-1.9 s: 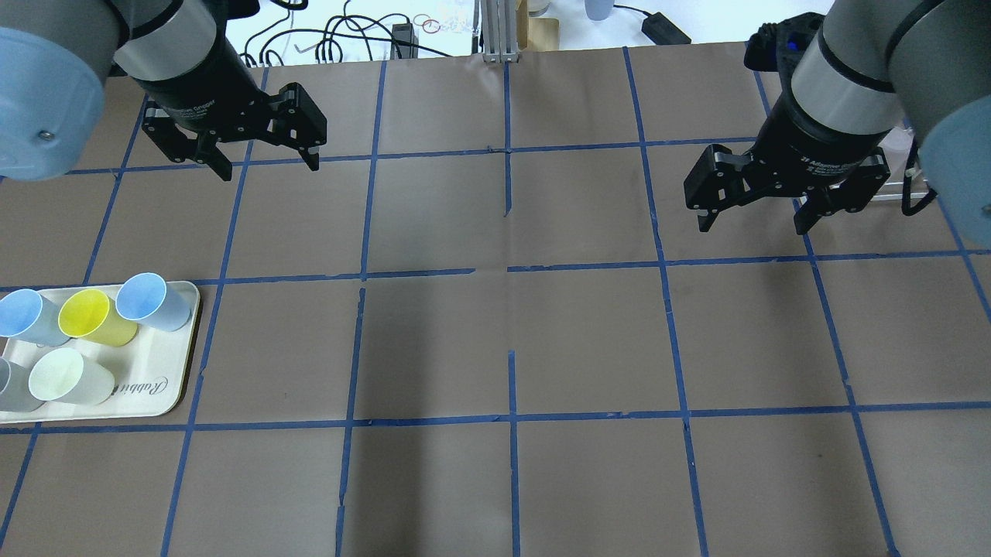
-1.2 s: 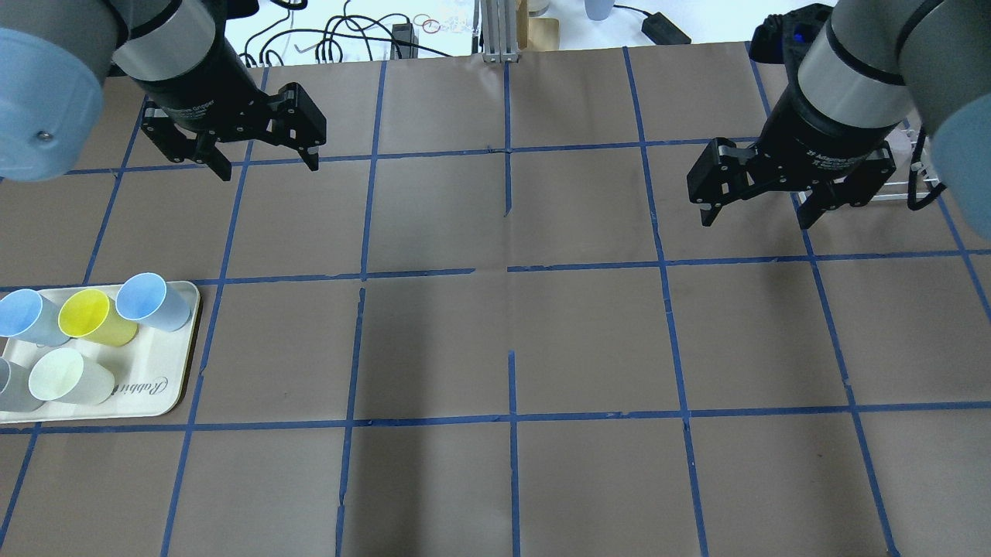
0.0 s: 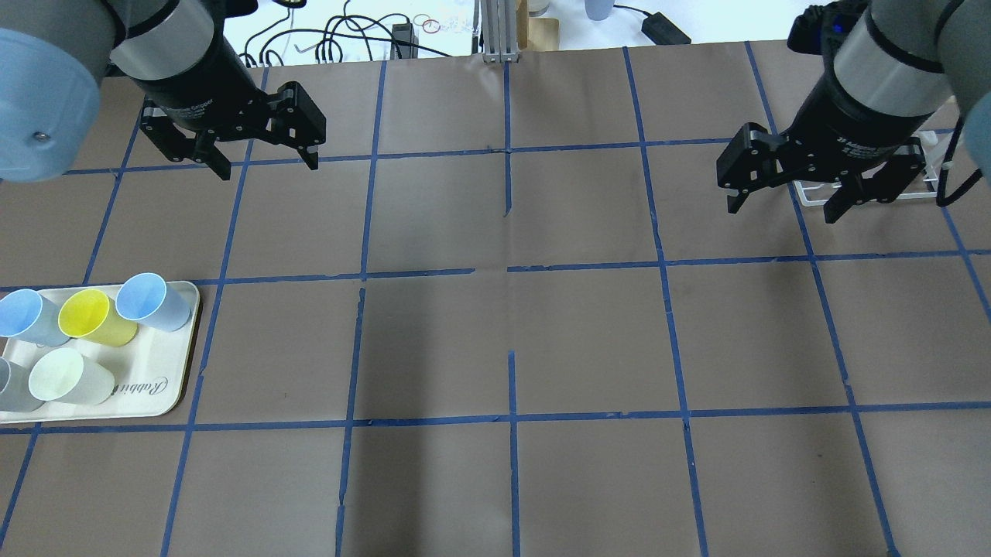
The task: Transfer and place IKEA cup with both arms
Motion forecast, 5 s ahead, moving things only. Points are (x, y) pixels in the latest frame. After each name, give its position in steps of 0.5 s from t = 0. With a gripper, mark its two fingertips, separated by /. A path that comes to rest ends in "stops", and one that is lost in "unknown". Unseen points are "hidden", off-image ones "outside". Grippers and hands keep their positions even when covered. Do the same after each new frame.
robot's right gripper: (736, 206)/(824, 215) (807, 180)/(892, 183) (882, 174)/(959, 164) (904, 171)/(969, 152) (892, 161)/(951, 142) (880, 151)/(936, 133) (871, 150)/(926, 132) (864, 154)/(918, 136) (861, 157)/(913, 139) (862, 157)/(905, 143) (866, 155)/(905, 141)

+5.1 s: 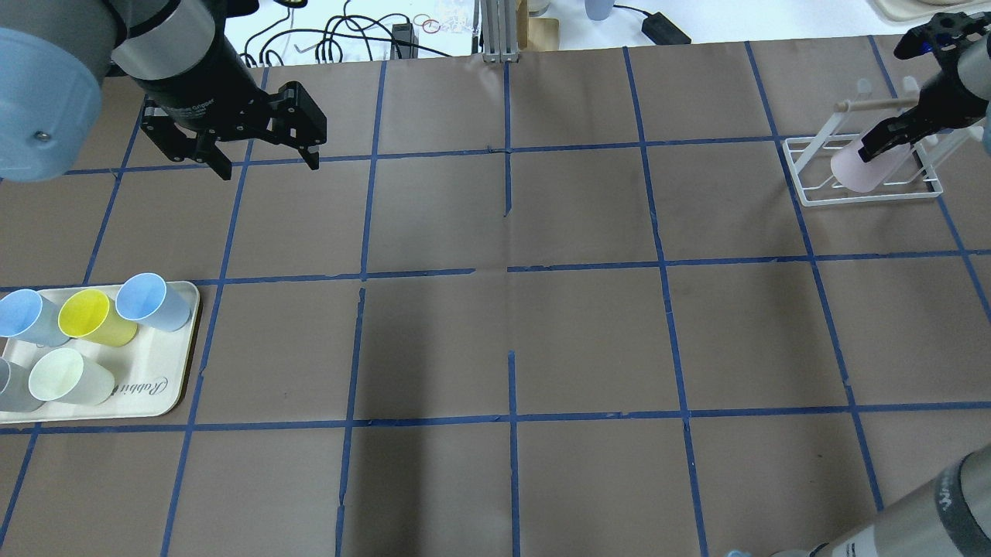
pale pink cup: (869, 159) (883, 150) (905, 142) (897, 139) (774, 157) (651, 175) (547, 175) (503, 123) (495, 80) (487, 68) (471, 74)
robot's left gripper: (232, 172)/(311, 162) (231, 171)/(311, 162) (231, 171)/(311, 162) (232, 171)/(311, 162) (244, 172)/(319, 161) (247, 169)/(310, 150) (284, 162)/(329, 128) (347, 136)/(368, 80) (373, 83)/(374, 7) (409, 87)/(408, 2) (414, 86)/(414, 2)
robot's right gripper: (868, 154)/(906, 140) (882, 144)/(922, 130) (907, 134)/(950, 118) (929, 123)/(977, 104) (812, 122)/(862, 108) (650, 157)/(701, 156) (535, 158)/(584, 176) (499, 89)/(535, 137) (517, 44)/(529, 111) (514, 31)/(515, 102) (496, 43)/(499, 113)

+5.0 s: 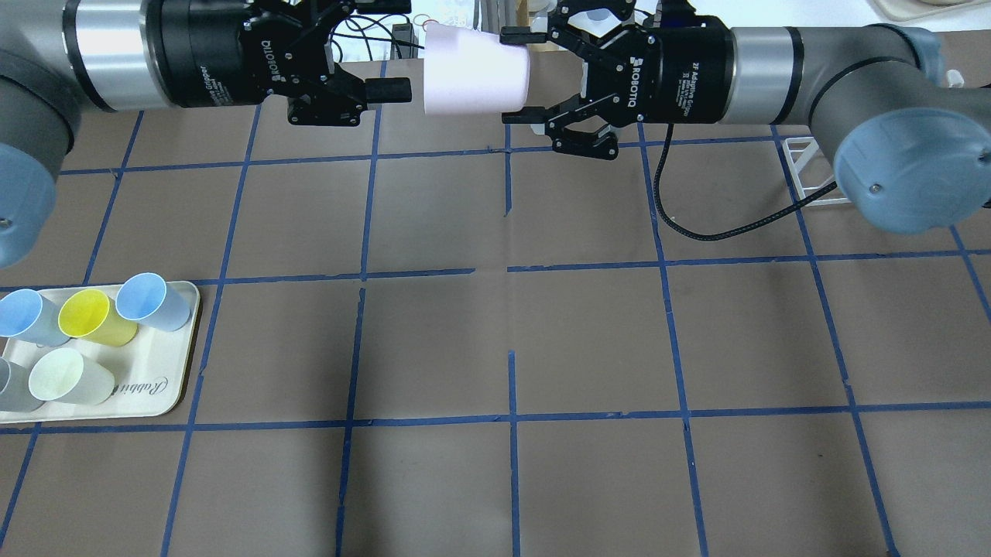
pale pink cup: (475, 71) (437, 97) (431, 101) (433, 103) (436, 101) (421, 111) (349, 185) (240, 282) (136, 339) (94, 367) (110, 370)
robot's left gripper: (414, 86)/(413, 2) (415, 86)/(416, 5) (431, 80)/(433, 47) (434, 75)/(434, 66) (433, 73)/(434, 68) (424, 77)/(425, 74) (374, 169)/(376, 167) (266, 269)/(268, 268) (142, 344)/(144, 343) (112, 361)/(115, 360) (133, 362)/(135, 361)
robot's right gripper: (498, 41)/(501, 112) (458, 65)/(465, 135) (454, 63)/(461, 134) (455, 61)/(463, 132) (483, 30)/(489, 133) (574, 36)/(582, 128) (629, 120)/(676, 185) (697, 181)/(775, 218) (706, 217)/(795, 232) (695, 228)/(780, 240) (699, 225)/(783, 233)

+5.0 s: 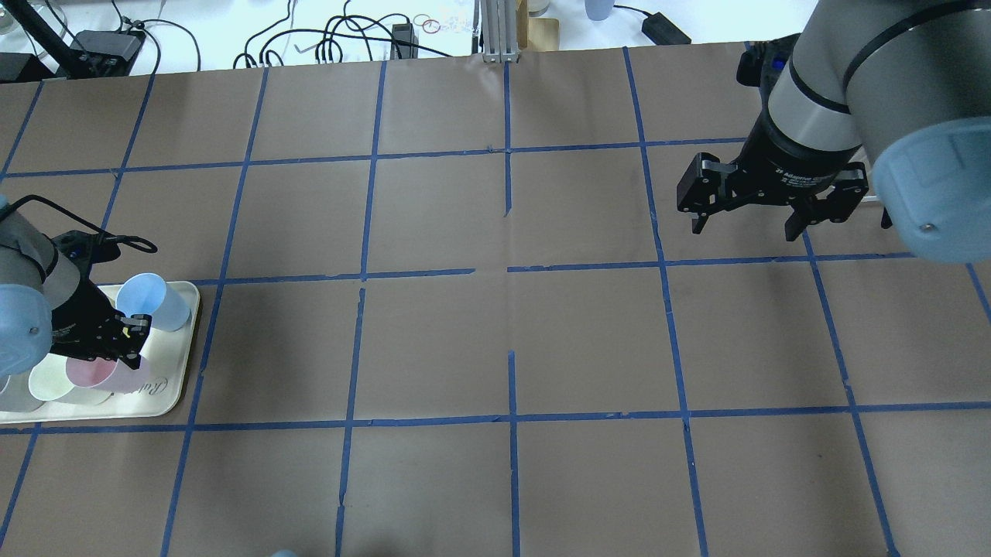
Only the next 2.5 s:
pale pink cup: (108, 370) (128, 371) stops
robot's left gripper: (131, 361)/(134, 361) (139, 362)/(143, 361) (103, 357)/(156, 350) (70, 306)/(143, 298) (142, 237)/(224, 225) (236, 198)/(317, 193)

